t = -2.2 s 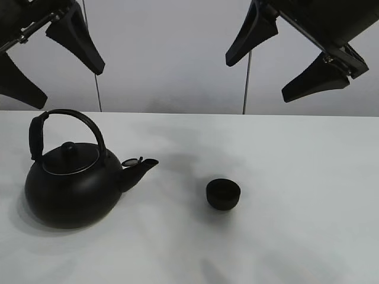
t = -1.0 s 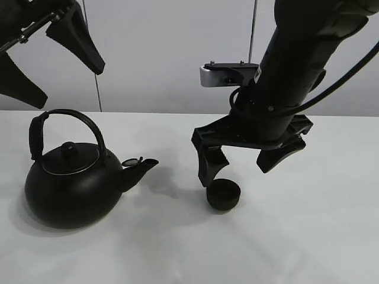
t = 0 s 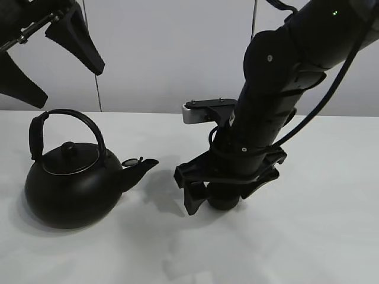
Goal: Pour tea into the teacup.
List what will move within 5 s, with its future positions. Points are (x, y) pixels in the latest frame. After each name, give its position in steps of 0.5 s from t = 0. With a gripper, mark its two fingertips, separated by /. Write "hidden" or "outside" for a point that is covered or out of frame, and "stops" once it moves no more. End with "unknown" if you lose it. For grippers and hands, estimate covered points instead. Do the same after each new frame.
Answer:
small black teacup: (223, 194) (212, 198) (201, 180) (186, 173) (176, 184) (180, 196) (180, 200) stops
right gripper: (191, 214)/(243, 197) (197, 213)/(230, 203) (185, 196)/(219, 188) (169, 190)/(204, 180) (161, 202)/(195, 189) (166, 216)/(199, 200) (172, 211)/(208, 195) (193, 168)/(241, 152) (204, 146)/(258, 130) outside outside

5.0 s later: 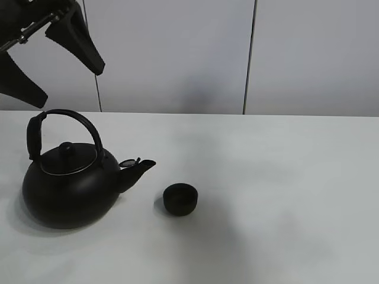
left gripper: (44, 104)/(101, 70) (44, 104)/(101, 70) (44, 104)/(101, 70) (44, 104)/(101, 70) (44, 104)/(101, 70) (30, 67)/(89, 47) (15, 30)/(76, 23) (4, 1)/(66, 5) outside (39, 131)/(8, 129) (49, 143)/(18, 140)

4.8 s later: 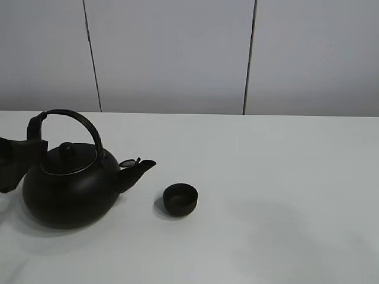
black teapot: (75, 179) (75, 179) (75, 179) (75, 179) (75, 179) (70, 179) (70, 180) (70, 180) (70, 180) (69, 180) (67, 173)
left gripper: (47, 147)/(13, 145) (52, 137)/(24, 134) (51, 134)/(28, 131) (57, 137)/(36, 135) (55, 139)/(39, 136) (48, 139)/(36, 136) (49, 140)/(37, 137) (50, 140)/(37, 137) (49, 140)/(37, 137) (50, 139)/(37, 136) (52, 130)/(39, 126)

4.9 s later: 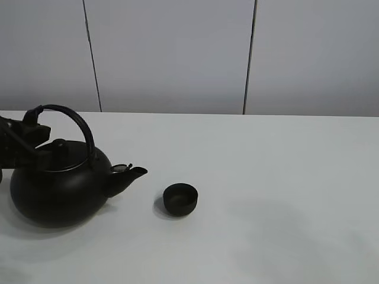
black teapot: (65, 177) (77, 151) (85, 146) (86, 150) (96, 147) (97, 148) (100, 147) (100, 150) (101, 152) (103, 151) (104, 149)
left gripper: (50, 134)/(37, 131) (62, 108)/(50, 104) (72, 103)/(60, 99) (76, 106)/(65, 102) (88, 103)/(76, 99) (90, 103)/(79, 99) (96, 102)/(85, 97) (97, 104)/(86, 100) (99, 108)/(88, 102) (101, 107)/(90, 102) (103, 105)/(92, 100)

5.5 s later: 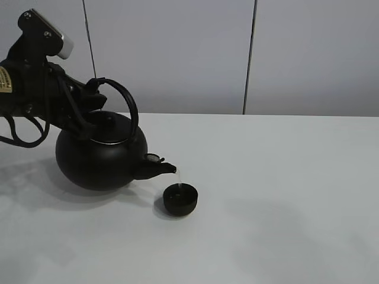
black teapot: (105, 146) (105, 147) (107, 147) (113, 143) (116, 142) (117, 150) (118, 158) (117, 160) stops
left gripper: (105, 103)/(94, 98) (105, 103)/(94, 98) (106, 103)/(94, 98) (107, 100)/(96, 96) (108, 100)/(96, 96) (107, 109)/(96, 106) (106, 119)/(95, 115) (110, 112)/(97, 108) (115, 109)/(97, 102) (117, 114)/(96, 105) (115, 116)/(88, 104)

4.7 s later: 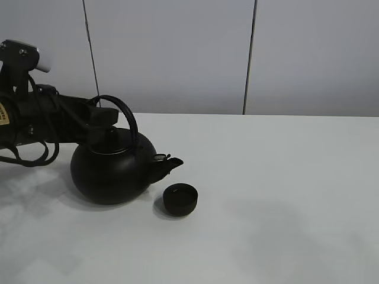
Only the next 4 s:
left gripper: (117, 117)/(95, 106) (114, 115)/(84, 103) (110, 114)/(73, 100) (108, 113)/(67, 98) outside outside outside outside outside

